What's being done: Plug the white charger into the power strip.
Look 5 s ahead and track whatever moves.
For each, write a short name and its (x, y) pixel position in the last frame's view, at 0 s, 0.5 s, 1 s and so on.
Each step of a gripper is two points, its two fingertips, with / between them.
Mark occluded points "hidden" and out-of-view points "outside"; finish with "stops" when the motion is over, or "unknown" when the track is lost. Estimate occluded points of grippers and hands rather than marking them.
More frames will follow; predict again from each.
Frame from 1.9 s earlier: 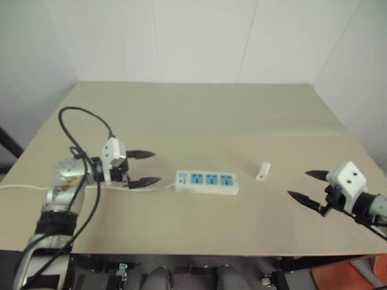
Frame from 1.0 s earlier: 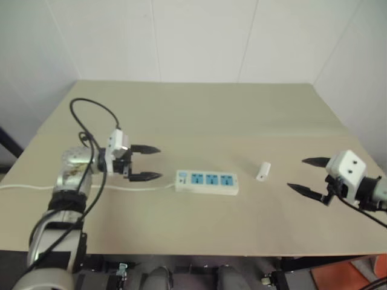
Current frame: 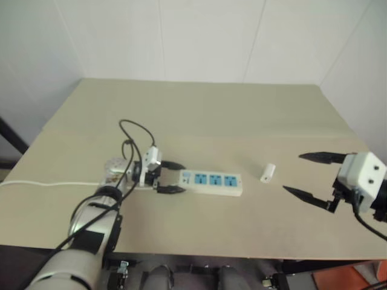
white power strip with blue sockets: (208, 182) (210, 183) (210, 184) (212, 183) (212, 185) (213, 187) stops
left gripper: (186, 168)/(186, 190) (188, 170)/(189, 193) (189, 172)/(191, 194) (189, 173)/(193, 193) (190, 174)/(192, 194) (191, 174)/(192, 195) stops
right gripper: (298, 156)/(282, 186) (299, 158)/(283, 188) (298, 161)/(281, 189) (295, 167)/(282, 196) (287, 165)/(282, 196) (266, 162)/(281, 185) (260, 174)/(284, 183) (253, 177)/(280, 184) (251, 174)/(276, 182) (255, 176)/(269, 179) (256, 168)/(266, 172)

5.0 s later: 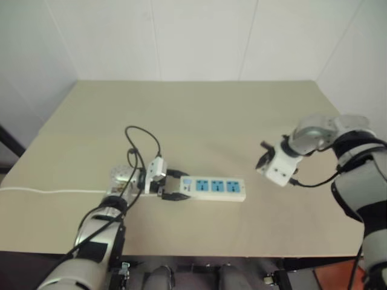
white charger: (264, 166) (244, 144) (221, 152) (208, 170) (204, 174) (204, 174) (205, 175) (205, 176) (206, 178) stops
right gripper: (256, 168)/(266, 172) (238, 135)/(239, 143) (216, 139)/(214, 148) (203, 158)/(201, 167) (198, 162)/(197, 172) (198, 162)/(197, 172) (199, 163)/(197, 173) (200, 165)/(198, 175) (201, 168)/(198, 178) (198, 170)/(197, 179) (200, 170)/(197, 187)

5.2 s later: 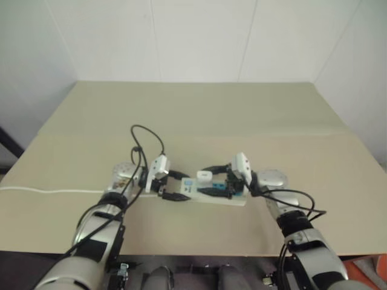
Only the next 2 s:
left gripper: (190, 177)/(191, 198) (193, 176)/(192, 198) (162, 165)/(160, 192) (146, 171)/(144, 199) (150, 169)/(149, 197)
right gripper: (201, 170)/(197, 190) (200, 170)/(198, 194) (242, 167)/(241, 193) (272, 171)/(271, 200) (276, 174)/(275, 202)

